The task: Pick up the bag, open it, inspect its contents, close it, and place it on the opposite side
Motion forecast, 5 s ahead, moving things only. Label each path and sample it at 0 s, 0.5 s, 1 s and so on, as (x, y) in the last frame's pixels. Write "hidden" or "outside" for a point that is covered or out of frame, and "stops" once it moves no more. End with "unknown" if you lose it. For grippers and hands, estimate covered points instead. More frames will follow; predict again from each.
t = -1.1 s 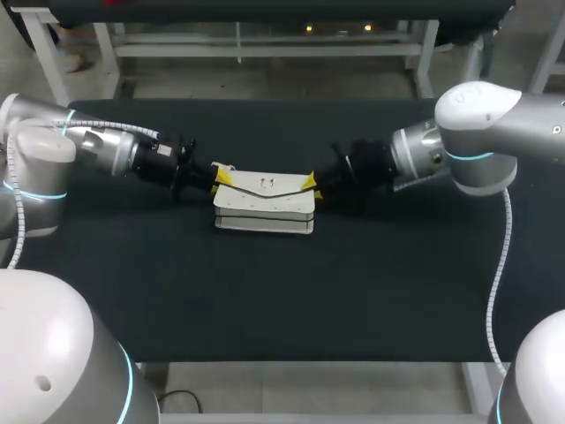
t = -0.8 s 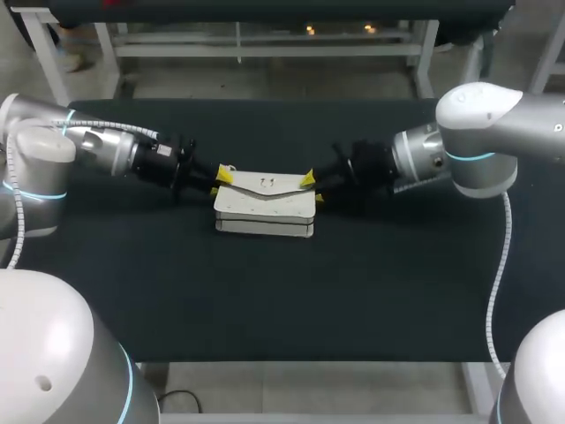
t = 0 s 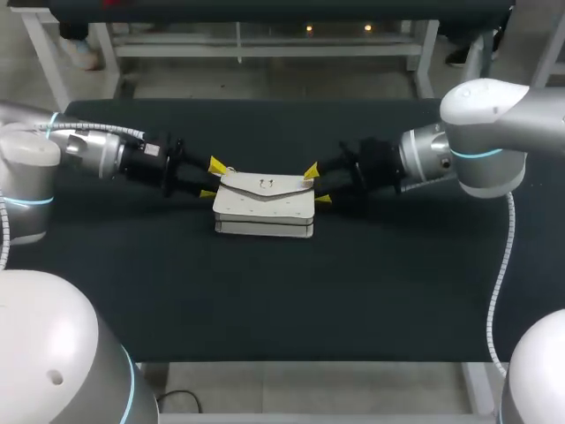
white handbag: (264, 204) (264, 204) (264, 204) (262, 203) (251, 199) (228, 190) (188, 176) (170, 171) (153, 163) (118, 149) (106, 146)
robot's left gripper: (216, 180) (216, 190) (218, 196) (218, 196) (215, 194) (183, 182) (142, 166) (127, 160) (104, 148) (72, 140) (59, 141)
robot's right gripper: (315, 188) (340, 183) (350, 180) (361, 179) (368, 174) (404, 158) (435, 144) (441, 141) (463, 136) (474, 140) (473, 139)

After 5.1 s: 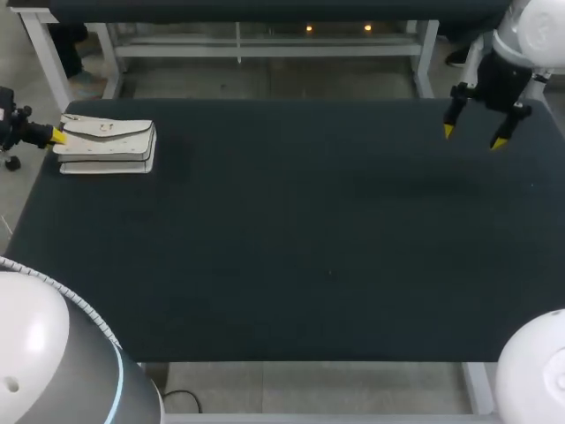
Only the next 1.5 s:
robot's left gripper: (59, 141) (46, 133) (44, 135) (50, 133)

